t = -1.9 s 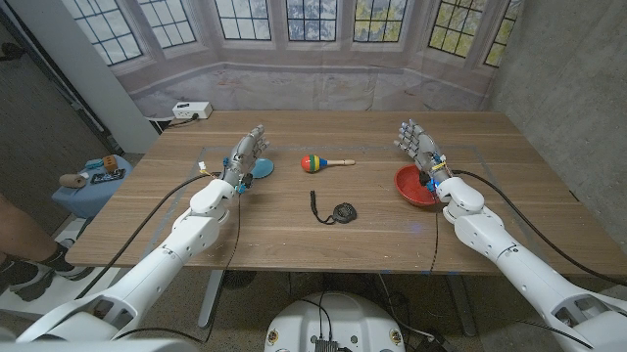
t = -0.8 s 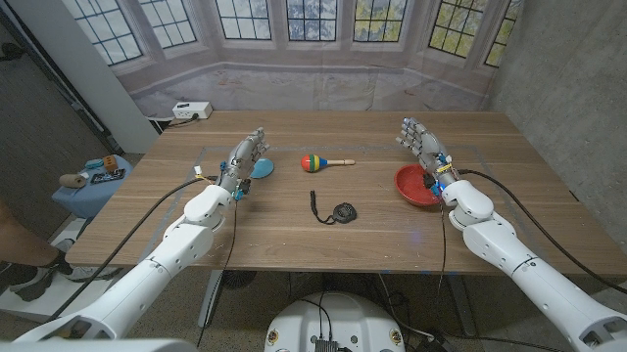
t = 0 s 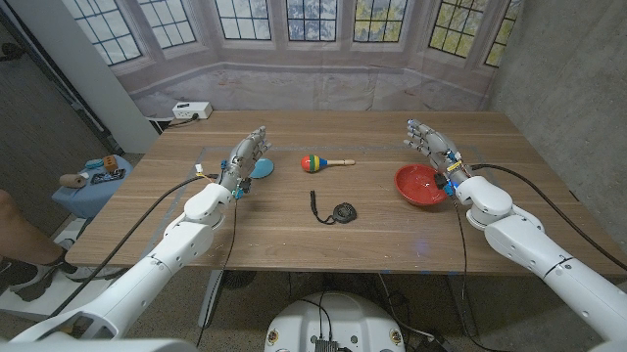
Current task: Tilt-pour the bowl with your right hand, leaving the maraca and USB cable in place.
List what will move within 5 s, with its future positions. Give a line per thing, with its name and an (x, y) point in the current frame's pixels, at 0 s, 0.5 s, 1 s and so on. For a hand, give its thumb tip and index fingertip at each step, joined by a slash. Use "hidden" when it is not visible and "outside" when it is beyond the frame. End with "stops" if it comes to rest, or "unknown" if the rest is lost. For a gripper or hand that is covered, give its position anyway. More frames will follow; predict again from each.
right robot hand: (414, 131)/(409, 120) (419, 133)/(414, 123) (428, 136)/(424, 127) (431, 139)/(427, 133) (431, 144)/(427, 139) (430, 149)/(425, 145) (427, 153)/(424, 150) (424, 158)/(422, 155) (420, 164)/(419, 160) (417, 168)/(416, 164) (417, 170)/(417, 166)

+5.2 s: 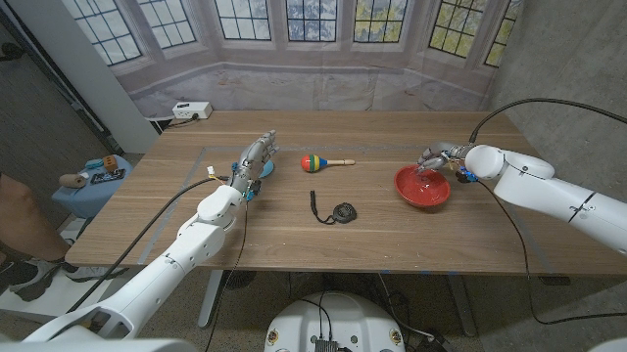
red bowl: (422, 186) (422, 186) (421, 185) (418, 184) (419, 184) (419, 183) (418, 182) (417, 181) (416, 178) (415, 173) (414, 167)
right robot hand: (417, 171)/(417, 167) (419, 174)/(419, 170) (420, 175)/(421, 171) (420, 174)/(422, 169) (421, 174)/(423, 169) (422, 173)/(424, 168) (422, 169)/(423, 164) (422, 166)/(422, 160) (421, 161)/(421, 155) (420, 155)/(420, 149) (420, 149)/(420, 142)

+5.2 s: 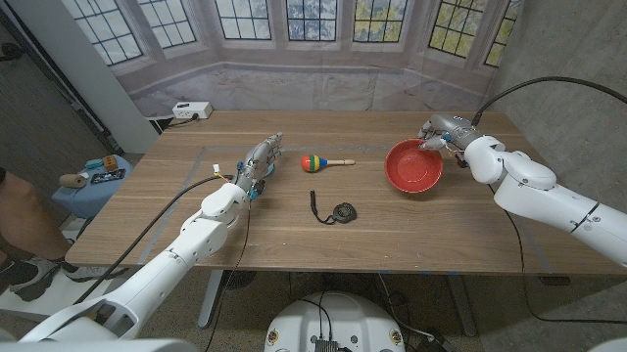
red bowl: (413, 165) (415, 160) (415, 155) (414, 151) (415, 147) (417, 145) (420, 142) (422, 139) (423, 137) stops
right robot hand: (419, 147)/(419, 140) (421, 142)/(421, 135) (423, 137)/(423, 130) (424, 132)/(424, 126) (426, 129)/(426, 122) (430, 128)/(430, 121) (433, 126)/(434, 119) (435, 123)/(435, 116) (435, 120)/(436, 113) stops

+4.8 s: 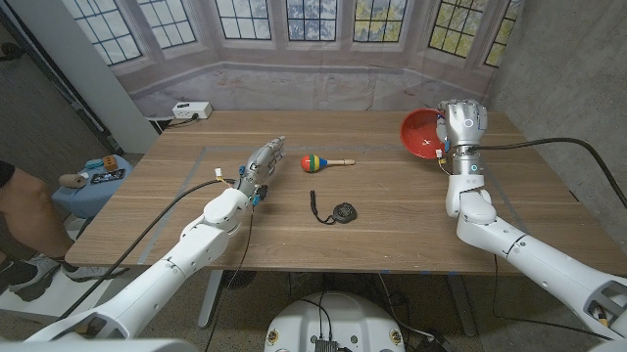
red bowl: (426, 134) (426, 133) (424, 134) (421, 139) (418, 144) (415, 150) (415, 155) (414, 160) (415, 167) (415, 177) (413, 186)
left robot hand: (275, 144)/(284, 137) (274, 143)/(283, 136) (274, 144)/(283, 137) (273, 146)/(281, 139) (269, 149)/(277, 142) (265, 152)/(273, 144) (264, 153)/(272, 145) (264, 154)/(271, 146) (265, 155)/(273, 148) stops
right robot hand: (438, 117)/(439, 110) (438, 116)/(438, 109) (436, 117)/(437, 110) (433, 122)/(434, 115) (430, 127)/(430, 120) (427, 132)/(427, 125) (426, 137)/(426, 131) (424, 143)/(424, 136) (425, 152)/(425, 145) (423, 162)/(423, 155) (420, 173)/(420, 166)

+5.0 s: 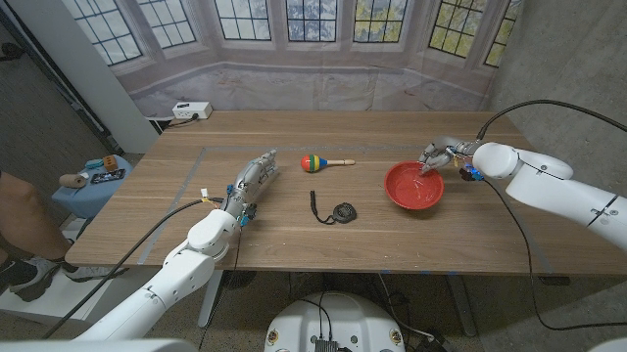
right robot hand: (420, 173)/(420, 166) (417, 180)/(418, 173) (415, 184)/(415, 177) (413, 187)/(414, 179) (411, 186)/(411, 177) (410, 185)/(410, 175) (408, 182)/(406, 173) (406, 173)/(400, 167) (405, 161)/(397, 156) (405, 151)/(397, 144) (407, 140)/(400, 131)

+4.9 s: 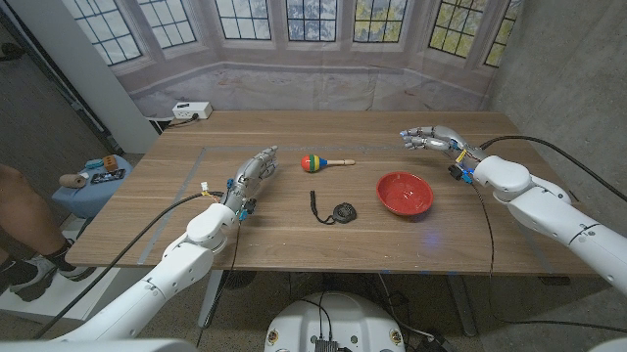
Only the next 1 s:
right robot hand: (407, 142)/(400, 133) (409, 135)/(402, 125) (410, 130)/(403, 119)

